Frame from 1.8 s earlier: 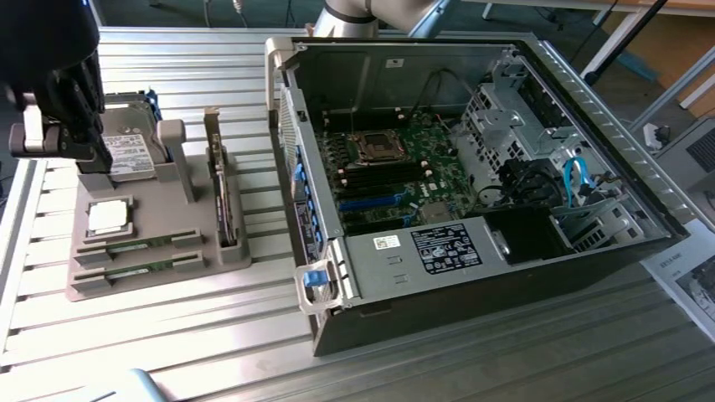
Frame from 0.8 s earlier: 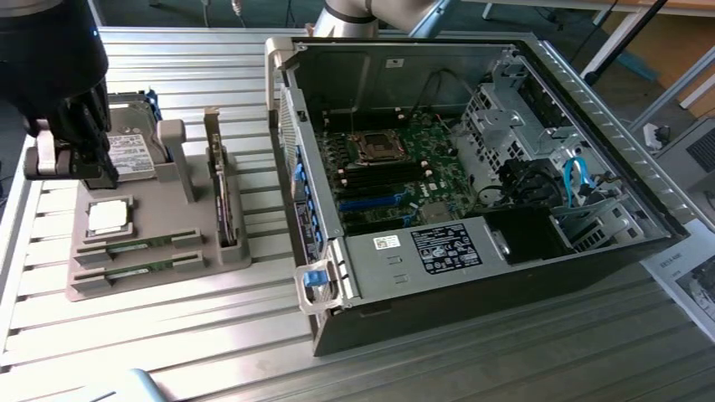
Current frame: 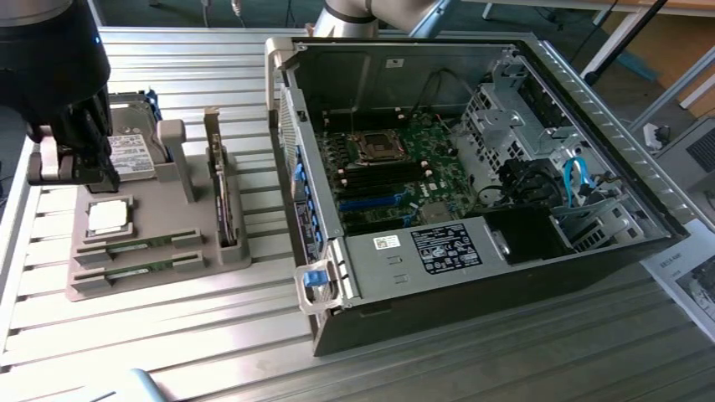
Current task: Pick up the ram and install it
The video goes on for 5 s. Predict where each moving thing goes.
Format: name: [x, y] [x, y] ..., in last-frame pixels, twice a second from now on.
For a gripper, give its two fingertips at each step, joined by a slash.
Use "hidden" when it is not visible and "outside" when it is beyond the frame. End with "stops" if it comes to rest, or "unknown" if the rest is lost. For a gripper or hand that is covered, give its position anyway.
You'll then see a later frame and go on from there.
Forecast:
black robot gripper: [103, 191]/[104, 176] [103, 197]/[104, 182] [103, 200]/[105, 186] [104, 202]/[105, 188] [104, 202]/[105, 188] [103, 207]/[105, 184] [103, 207]/[105, 184] [103, 207]/[105, 185] [104, 210]/[106, 187] [106, 214]/[108, 192] [109, 219]/[110, 197]

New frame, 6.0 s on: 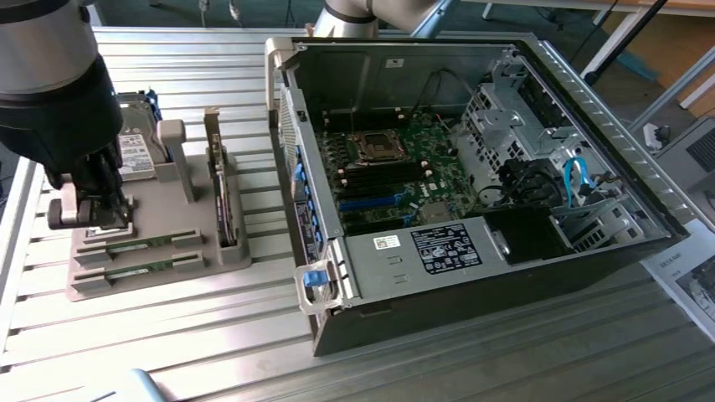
black robot gripper: [114, 228]/[115, 207] [118, 234]/[118, 213] [121, 241]/[122, 220] [125, 248]/[125, 227] [129, 254]/[129, 233] [132, 259]/[132, 238] [135, 264]/[134, 244] [139, 270]/[138, 250] [140, 272]/[139, 252] stops

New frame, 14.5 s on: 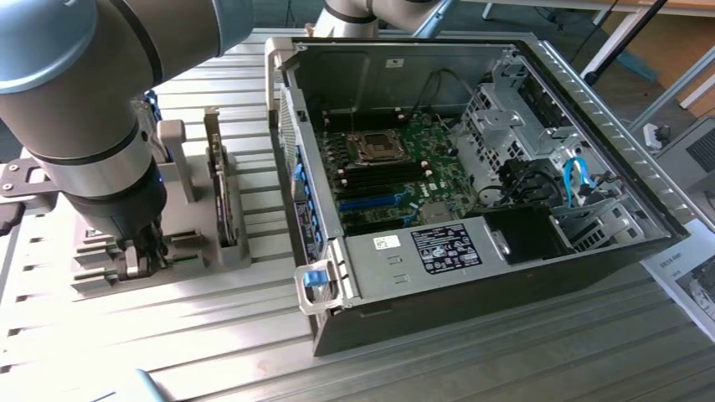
green RAM stick: [140, 270] [140, 270] [140, 270] [140, 270] [140, 270] [140, 269] [140, 268] [138, 267] [135, 264] [132, 260] [126, 253]
black robot gripper: [156, 268]/[154, 252] [156, 268]/[154, 253] [156, 269]/[154, 253] [156, 269]/[154, 253] [156, 268]/[154, 255] [156, 267]/[155, 257] [156, 266]/[155, 260] [155, 265]/[154, 260] [153, 261]/[152, 257] [150, 258]/[149, 253] [146, 250]/[145, 245]

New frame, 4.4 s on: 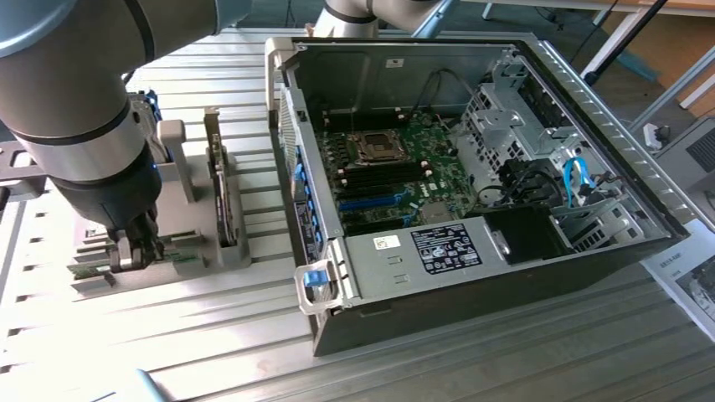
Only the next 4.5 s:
green RAM stick: [133, 261] [127, 254] [122, 247] [117, 241] [112, 234] [106, 227] [102, 219] [94, 208] [87, 196] [80, 184]
black robot gripper: [151, 259]/[150, 255] [147, 251]/[146, 247] [143, 244]/[142, 239] [137, 238]/[137, 233] [133, 231]/[133, 227] [128, 224]/[128, 220] [124, 217]/[124, 213] [116, 205]/[116, 201] [109, 193]/[109, 188] [102, 180]/[102, 176]

